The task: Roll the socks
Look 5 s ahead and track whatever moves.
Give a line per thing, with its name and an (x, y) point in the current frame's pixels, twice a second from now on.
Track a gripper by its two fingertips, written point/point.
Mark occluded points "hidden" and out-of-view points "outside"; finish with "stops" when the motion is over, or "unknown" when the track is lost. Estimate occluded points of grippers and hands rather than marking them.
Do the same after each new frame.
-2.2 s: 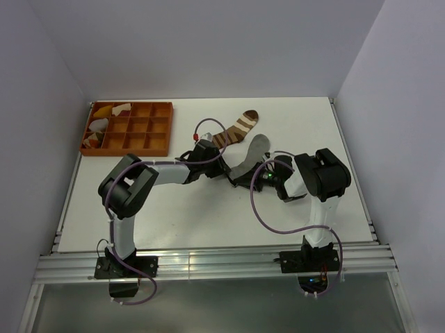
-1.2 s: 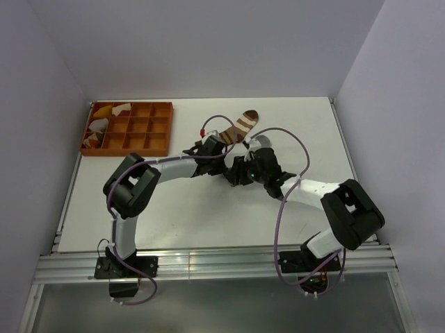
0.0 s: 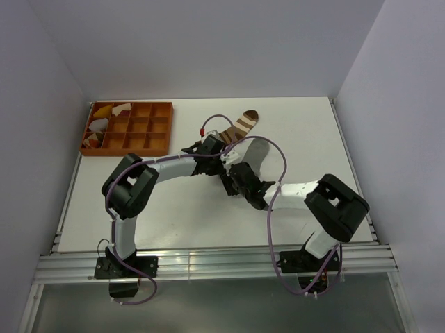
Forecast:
robot's left gripper: (221, 172)/(224, 172) (220, 172)/(222, 172) (220, 172)/(222, 172) (217, 173)/(219, 172) (205, 177)/(219, 169) (206, 172)/(218, 164) (215, 178)/(226, 172) (222, 178)/(230, 174) (226, 177)/(228, 176) (221, 175)/(224, 175) (220, 176)/(222, 175)
robot's right gripper: (225, 183)/(234, 178) (224, 181)/(228, 179) (222, 183)/(226, 181) (222, 182)/(222, 182) (224, 182)/(224, 182) (232, 183)/(232, 183) (234, 185)/(234, 185) (235, 185)/(235, 185) (235, 184)/(236, 184) (233, 177)/(241, 176) (224, 187)/(234, 182)

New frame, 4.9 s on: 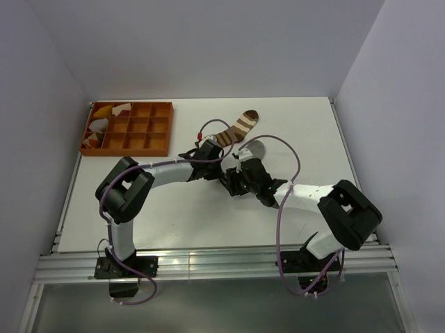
robot's left gripper: (220, 176)/(223, 175) (219, 176)/(221, 175) (219, 176)/(222, 175) (220, 176)/(222, 175) (220, 176)/(222, 176) (219, 176)/(222, 175) (214, 177)/(222, 174) (206, 174)/(219, 167) (212, 178)/(223, 173) (220, 180)/(228, 177) (225, 179)/(225, 179)
robot's right gripper: (226, 186)/(236, 182) (223, 186)/(233, 182) (222, 189)/(231, 184) (224, 185)/(234, 180) (222, 190)/(231, 184) (223, 187)/(226, 185) (224, 186)/(224, 186) (229, 182)/(229, 182) (232, 186)/(232, 186) stops

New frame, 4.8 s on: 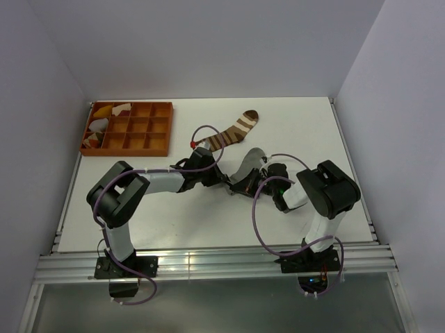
robot's left gripper: (224, 180)/(225, 179) (224, 180)/(225, 179) (224, 180)/(224, 180) (221, 181)/(221, 181) (224, 179)/(225, 179) (222, 180)/(223, 180) (221, 180)/(222, 180) (221, 180)/(222, 180) (220, 179)/(220, 179) (206, 182)/(221, 178) (205, 176)/(219, 170)
robot's right gripper: (232, 187)/(232, 187) (238, 157)/(243, 158) (249, 167)/(255, 168) (246, 159)/(252, 160) (246, 160)/(251, 161) (239, 166)/(246, 165) (222, 186)/(230, 182) (219, 192)/(226, 187) (222, 187)/(222, 187) (224, 185)/(224, 185) (233, 184)/(233, 184)

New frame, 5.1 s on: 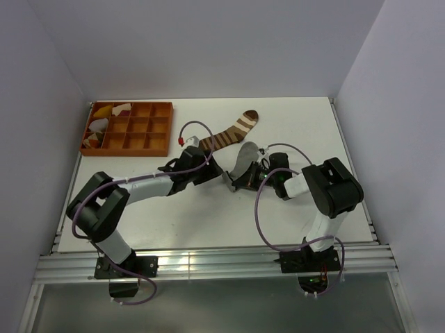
robot's left gripper: (209, 176)/(222, 171) (215, 181)/(226, 176) (220, 179)/(227, 176) (226, 178)/(226, 178) (223, 178)/(223, 178) (223, 179)/(223, 179) (223, 179)/(223, 179) (214, 181)/(224, 178) (201, 179)/(214, 173) (210, 180)/(222, 175) (215, 179)/(226, 174)
robot's right gripper: (234, 184)/(234, 184) (234, 184)/(234, 184) (234, 184)/(234, 184) (235, 182)/(236, 183) (237, 176)/(244, 175) (225, 186)/(235, 181) (224, 192)/(231, 186) (227, 188)/(227, 188) (229, 182)/(229, 182) (232, 183)/(232, 183) (233, 183)/(233, 183)

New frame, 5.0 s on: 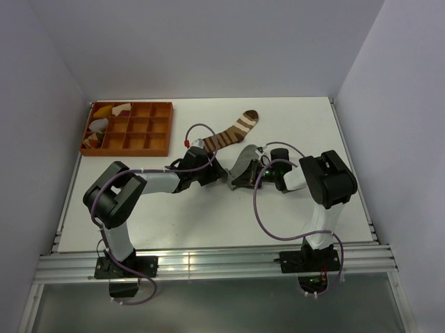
robot's left gripper: (216, 178)/(226, 173) (222, 177)/(227, 174) (226, 175)/(226, 175) (224, 176)/(224, 176) (223, 177)/(223, 177) (223, 177)/(223, 177) (221, 177)/(222, 176) (203, 178)/(216, 172) (207, 176)/(219, 170) (214, 179)/(225, 174) (224, 177)/(224, 177)
robot's right gripper: (233, 183)/(233, 183) (233, 183)/(233, 183) (235, 180)/(239, 181) (230, 183)/(241, 179) (226, 189)/(234, 183) (224, 191)/(232, 184) (227, 186)/(227, 186) stops

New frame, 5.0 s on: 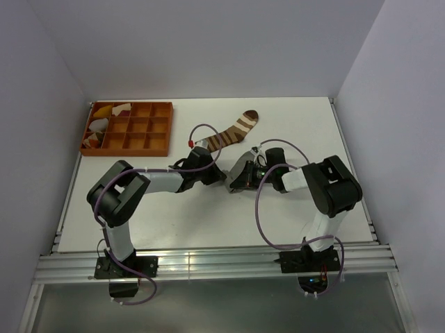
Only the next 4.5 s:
robot's left gripper: (224, 177)/(225, 177) (225, 178)/(225, 178) (224, 179)/(224, 179) (221, 181)/(221, 181) (222, 180)/(222, 180) (222, 180)/(222, 180) (222, 179)/(222, 179) (209, 179)/(222, 174) (203, 180)/(216, 173) (212, 180)/(224, 173)
robot's right gripper: (231, 185)/(231, 186) (244, 159)/(250, 159) (248, 162)/(254, 163) (254, 158)/(259, 160) (232, 170)/(241, 168) (220, 190)/(230, 184) (221, 190)/(228, 185) (225, 185)/(225, 185) (228, 184)/(228, 184) (230, 185)/(230, 185)

